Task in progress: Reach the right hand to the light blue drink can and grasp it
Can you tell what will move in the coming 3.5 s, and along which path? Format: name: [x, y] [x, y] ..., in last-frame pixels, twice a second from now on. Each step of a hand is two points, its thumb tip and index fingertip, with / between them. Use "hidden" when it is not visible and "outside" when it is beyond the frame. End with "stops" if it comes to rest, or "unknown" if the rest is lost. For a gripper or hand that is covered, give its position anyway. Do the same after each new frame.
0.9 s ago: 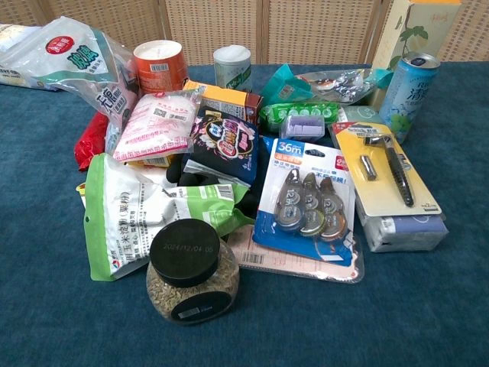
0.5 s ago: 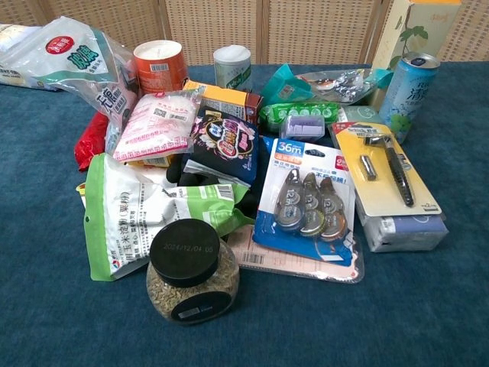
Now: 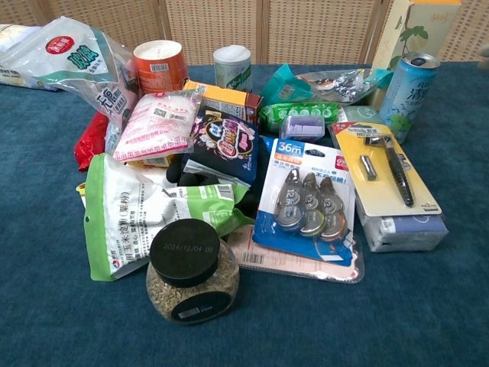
light blue drink can: [407, 99] [407, 99] [407, 99] [407, 99] [405, 99] [410, 105] [443, 102] [461, 51]
five-fingered robot hand: [487, 111]/[482, 52] [470, 95]/[455, 30] [465, 83]/[451, 25] [447, 95]/[433, 44] [425, 110]/[417, 60] [414, 99]/[413, 66] [453, 93]/[455, 61] outside

